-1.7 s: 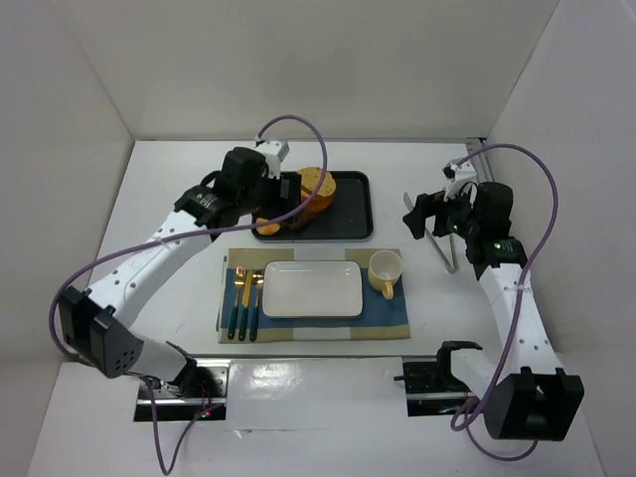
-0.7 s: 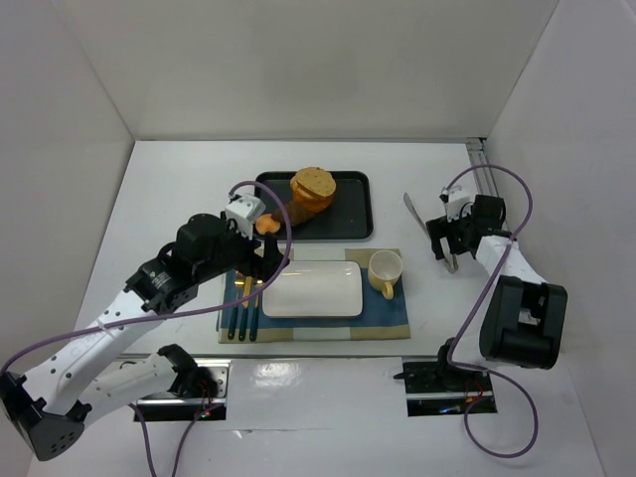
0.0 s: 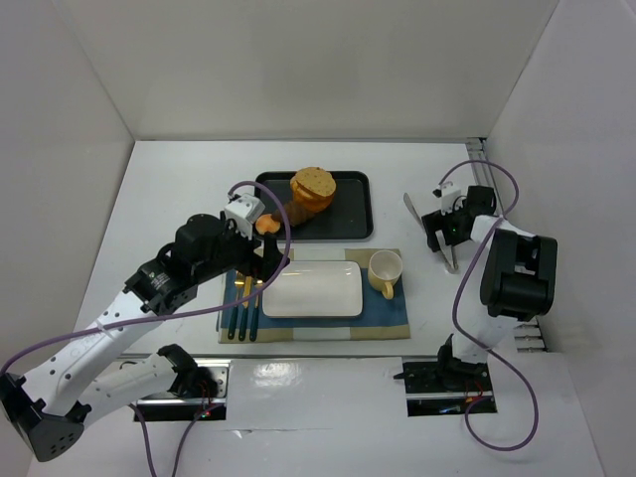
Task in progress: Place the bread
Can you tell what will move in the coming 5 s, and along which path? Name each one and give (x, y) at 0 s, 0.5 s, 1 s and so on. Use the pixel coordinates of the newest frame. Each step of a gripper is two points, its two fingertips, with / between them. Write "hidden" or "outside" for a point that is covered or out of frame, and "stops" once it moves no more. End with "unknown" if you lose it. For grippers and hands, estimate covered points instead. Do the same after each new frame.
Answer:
metal tongs: (438, 232) (440, 212) (402, 197) (341, 208) (326, 223) (326, 220) (327, 220) (330, 223) (341, 248) (350, 273) (346, 259)
brown croissant: (294, 214) (294, 214) (294, 214) (294, 214) (294, 213) (294, 212) (293, 212) (291, 214) (295, 243) (301, 281) (301, 291)
robot's left gripper: (261, 243)/(289, 259) (261, 243)/(289, 260) (252, 240)/(282, 254) (226, 233)/(261, 242) stops
robot's right gripper: (429, 243)/(455, 233) (445, 239)/(447, 239) (404, 193)/(408, 189) (344, 221)/(352, 202) (332, 235)/(339, 216) (331, 229)/(338, 210) (335, 230)/(340, 218) (340, 226)/(344, 216) (363, 272)/(364, 260) (362, 287)/(363, 268) (354, 269)/(357, 245)

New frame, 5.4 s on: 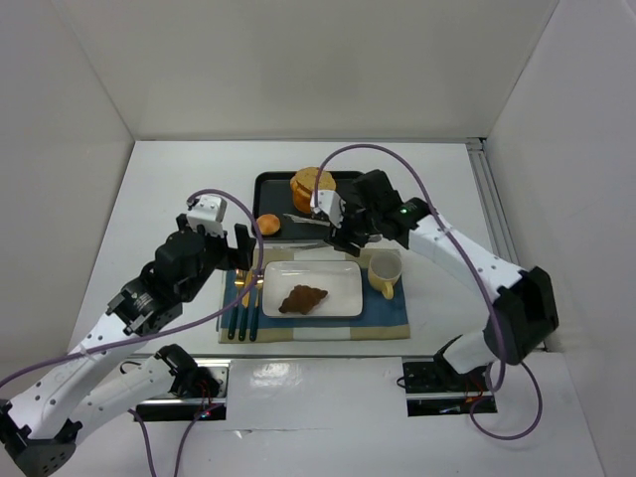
metal tongs: (335, 236) (317, 226) (311, 224) (308, 227) (304, 219) (301, 215) (302, 215) (307, 219) (324, 226) (336, 268) (337, 267)
small round bun: (267, 225) (267, 225) (267, 225) (267, 225) (266, 224) (266, 224) (268, 219) (270, 218) (282, 224) (294, 274) (284, 275)
robot's right gripper: (335, 249)/(340, 226) (321, 238)/(327, 219) (315, 235)/(321, 217) (314, 239)/(320, 222) (311, 231)/(317, 213) (309, 226)/(315, 208) (312, 225)/(318, 210) (315, 227)/(319, 217) (334, 233)/(338, 221) (349, 276)/(351, 264) (349, 281)/(351, 262)

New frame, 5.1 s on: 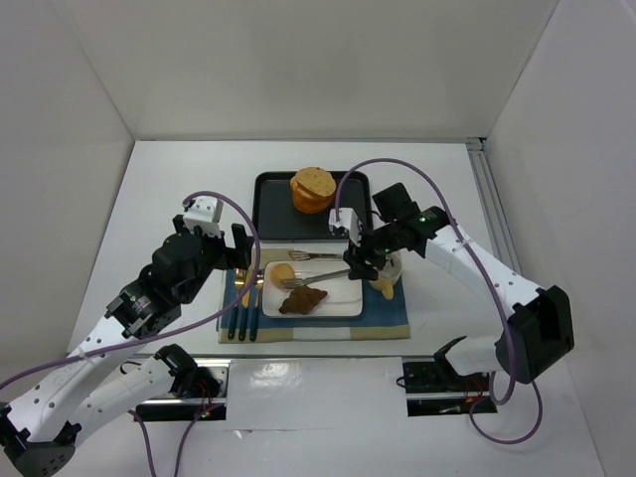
metal tongs: (338, 267) (348, 210) (345, 201) (348, 191) (350, 195) (366, 262) (370, 271) (375, 246) (400, 211) (447, 230) (442, 234)
bread slice: (315, 182) (315, 182) (315, 181) (317, 176) (311, 180) (318, 264) (324, 283) (327, 288) stops
robot's right gripper: (349, 278)/(351, 258) (352, 225)/(362, 205) (354, 214)/(365, 197) (359, 201)/(364, 194) (369, 203)/(374, 195) (378, 268)/(379, 259) (379, 285)/(380, 269) (378, 273)/(380, 253) (423, 222)/(439, 213) (442, 241)/(457, 239) (436, 248)/(457, 244)

